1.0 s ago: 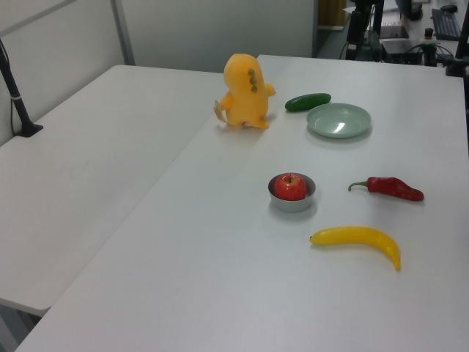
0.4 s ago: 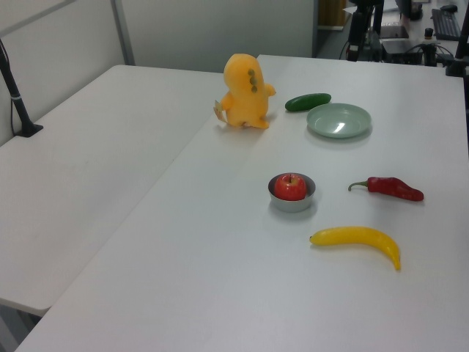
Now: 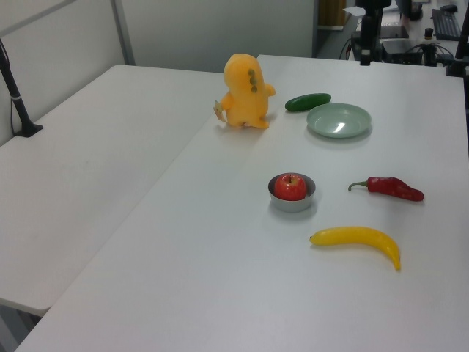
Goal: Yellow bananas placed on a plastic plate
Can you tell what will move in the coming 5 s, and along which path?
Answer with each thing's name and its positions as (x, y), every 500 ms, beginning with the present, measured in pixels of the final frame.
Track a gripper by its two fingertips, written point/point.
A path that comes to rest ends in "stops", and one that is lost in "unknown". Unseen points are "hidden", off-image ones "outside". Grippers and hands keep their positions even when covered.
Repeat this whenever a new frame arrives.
yellow banana: (360, 239) (360, 239) (360, 239) (360, 239) (360, 239) (360, 239) (360, 238) (361, 237) (362, 226) (357, 173) (337, 99)
gripper: (369, 55)/(365, 66) (396, 93)/(399, 107) (411, 141)/(417, 155) (402, 178)/(406, 196) (383, 202)/(384, 221) (368, 205)/(369, 226) (367, 218)/(371, 239) (370, 232)/(371, 240) (371, 225)/(372, 233) (365, 168)/(365, 174) (348, 99)/(347, 104)

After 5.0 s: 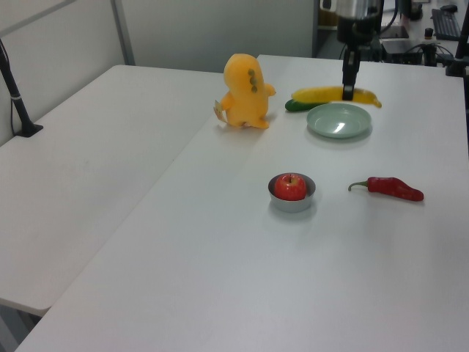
yellow banana: (336, 95) (340, 80) (328, 86) (327, 101) (333, 112) stops
gripper: (348, 97)/(347, 102) (348, 80)/(348, 84) (335, 85)/(335, 90) (335, 99)/(334, 105) (341, 109)/(340, 115) (342, 99)/(340, 115) (346, 70)/(340, 86) (361, 33)/(347, 42) (361, 22)/(342, 25) (361, 36)/(343, 42) (359, 49)/(346, 59)

